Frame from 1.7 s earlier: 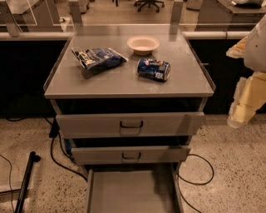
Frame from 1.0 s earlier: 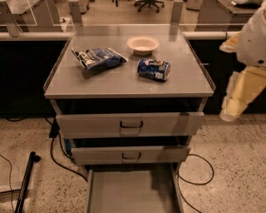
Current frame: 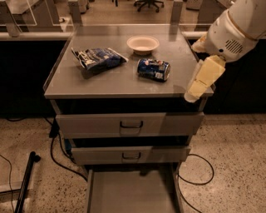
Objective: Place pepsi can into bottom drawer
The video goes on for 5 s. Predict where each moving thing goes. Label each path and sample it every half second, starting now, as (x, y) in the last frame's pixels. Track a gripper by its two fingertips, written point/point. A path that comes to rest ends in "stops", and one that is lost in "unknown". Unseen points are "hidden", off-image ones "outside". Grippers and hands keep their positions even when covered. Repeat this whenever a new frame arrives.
robot gripper: (189, 99)/(193, 47) (181, 92)/(187, 43) (172, 85)/(181, 38) (164, 79)/(174, 33) (160, 78)/(170, 39) (157, 79)/(167, 42) (153, 79)/(164, 45) (150, 81)/(160, 50) (149, 81)/(159, 54) (149, 79)/(157, 57) (149, 77)/(156, 59)

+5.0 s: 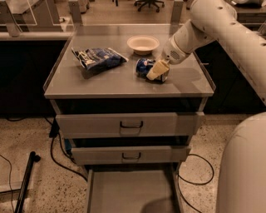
blue pepsi can: (152, 70) (151, 70) (150, 70) (157, 68) (163, 66) (170, 70) (174, 95) (175, 115) (169, 122) (159, 137) (149, 154)
robot gripper: (149, 77)/(156, 59) (148, 78)/(155, 59) (147, 78)/(154, 59) (154, 77)/(162, 57) (160, 77)/(169, 54) (167, 82)/(175, 57) (171, 107)/(179, 83) (172, 126)/(181, 103) (166, 133)/(175, 111) (156, 148)/(164, 126) (146, 166)/(154, 145)

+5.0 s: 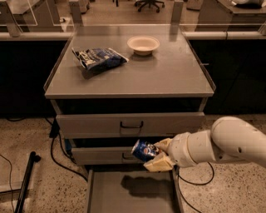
blue pepsi can: (149, 154) (148, 163) (147, 167) (146, 169) (143, 171) (141, 172) (141, 175) (142, 178) (141, 183) (139, 187) (139, 188)
robot gripper: (146, 166)/(154, 145) (145, 174)/(153, 154) (143, 177)/(151, 159) (142, 179)/(149, 161) (140, 180)/(147, 163) (138, 181)/(145, 165) (138, 184)/(144, 168) (139, 187)/(145, 171) (139, 191)/(144, 176) (137, 195)/(142, 180) (137, 196)/(143, 182)

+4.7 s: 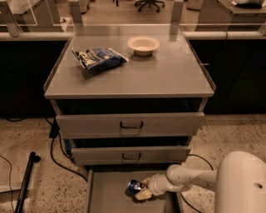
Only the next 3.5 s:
robot gripper: (136, 197)/(142, 182) (137, 196)/(143, 182) (138, 195)/(145, 182) (139, 195)/(145, 182) (139, 196)/(145, 183) (139, 196)/(145, 183) (139, 194)/(146, 181) (138, 200)/(149, 178)

